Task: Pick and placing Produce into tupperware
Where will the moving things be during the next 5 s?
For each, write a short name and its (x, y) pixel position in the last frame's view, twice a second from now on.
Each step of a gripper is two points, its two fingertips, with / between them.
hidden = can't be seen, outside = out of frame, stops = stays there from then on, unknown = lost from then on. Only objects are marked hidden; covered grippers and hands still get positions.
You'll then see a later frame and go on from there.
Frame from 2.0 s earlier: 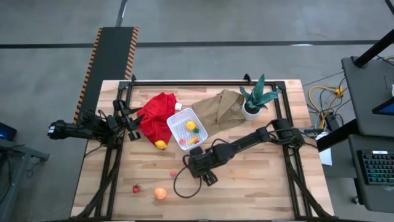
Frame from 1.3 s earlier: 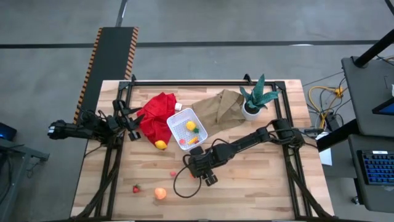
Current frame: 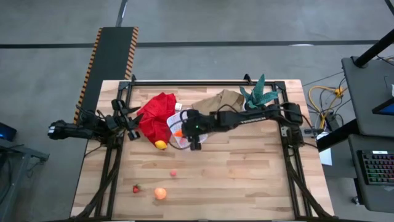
orange toy carrot: (184, 133) (188, 136) (191, 136) (191, 136) hidden hidden (192, 135) (192, 135) (192, 135) (192, 135) hidden
robot's right gripper: (182, 137)/(182, 130) (189, 139)/(188, 132) (192, 140)/(191, 133) (186, 146)/(185, 136) (178, 171)/(175, 161) (171, 177)/(169, 167) (174, 178)/(171, 169) (174, 177)/(172, 169) (173, 174)/(173, 172) (172, 149)/(172, 147) (188, 131)/(188, 130)

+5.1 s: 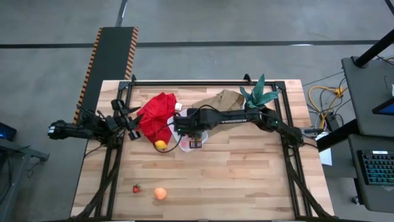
robot's left gripper: (141, 108)/(144, 113) (141, 108)/(144, 113) (141, 108)/(144, 113) (142, 108)/(145, 112) (142, 108)/(145, 112) (142, 107)/(145, 112) (142, 107)/(145, 112) (140, 106)/(143, 111) (144, 107)/(147, 112) (154, 113)/(156, 124) (160, 123)/(161, 134)
robot's right gripper: (191, 132)/(191, 131) (197, 134)/(197, 131) (181, 144)/(180, 136) (195, 142)/(194, 134) (232, 135)/(232, 129) (250, 129)/(250, 125) stops

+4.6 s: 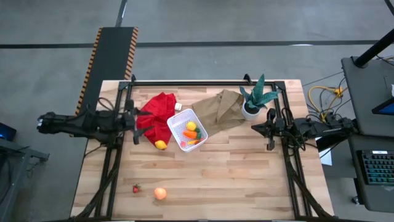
yellow toy lemon: (161, 145) (161, 145) (161, 145) (161, 145) (161, 145) (161, 145) (161, 144) (162, 140) (165, 136) hidden hidden
robot's left gripper: (155, 114)/(156, 125) (162, 127)/(162, 137) (163, 137)/(162, 147) (163, 140)/(161, 149) (165, 141)/(163, 150) (165, 140)/(163, 149) (164, 141)/(163, 148) (164, 138)/(163, 145) (173, 125)/(173, 133) (184, 119)/(184, 126) (187, 117)/(187, 124)

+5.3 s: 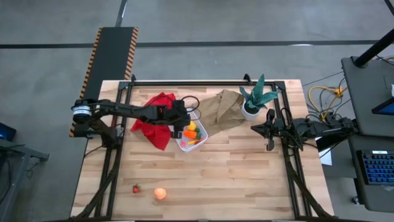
robot's left gripper: (188, 114)/(187, 121) (188, 112)/(188, 120) (189, 110)/(189, 120) (175, 122)/(175, 133) (149, 149)/(150, 160) (136, 165)/(140, 174) (134, 175)/(141, 183) (134, 189)/(142, 196) stops

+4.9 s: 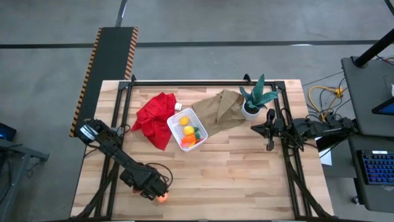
red toy strawberry: (136, 189) (135, 188) (135, 188) hidden hidden hidden hidden hidden hidden (191, 122) (191, 122)
robot's left gripper: (134, 188)/(142, 195) (135, 189)/(140, 193) (135, 188)/(138, 192) (139, 182)/(141, 186) (169, 152)/(170, 156) (180, 119)/(182, 124) (191, 113)/(192, 117) (190, 111)/(192, 116) (191, 110)/(194, 118) (189, 125)/(190, 137) (171, 158)/(168, 172)

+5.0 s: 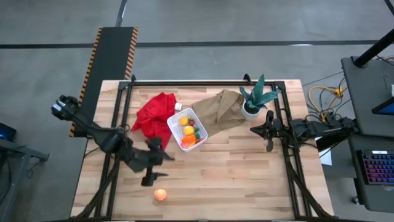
robot's left gripper: (171, 158)/(168, 172) (179, 166)/(172, 180) (170, 168)/(161, 184) (162, 183)/(153, 200) (165, 188)/(157, 205) (164, 186)/(156, 203) (163, 184)/(154, 200) (167, 188)/(157, 204) (165, 185)/(157, 201) (165, 185)/(157, 200) (168, 187)/(157, 200)
robot's right gripper: (250, 129)/(250, 129) (250, 131)/(250, 131) (250, 131)/(250, 131) (250, 131)/(250, 131) (250, 131)/(250, 131) (250, 131)/(250, 131) (250, 131)/(250, 131) (250, 133)/(250, 133) (250, 137)/(250, 137) stops

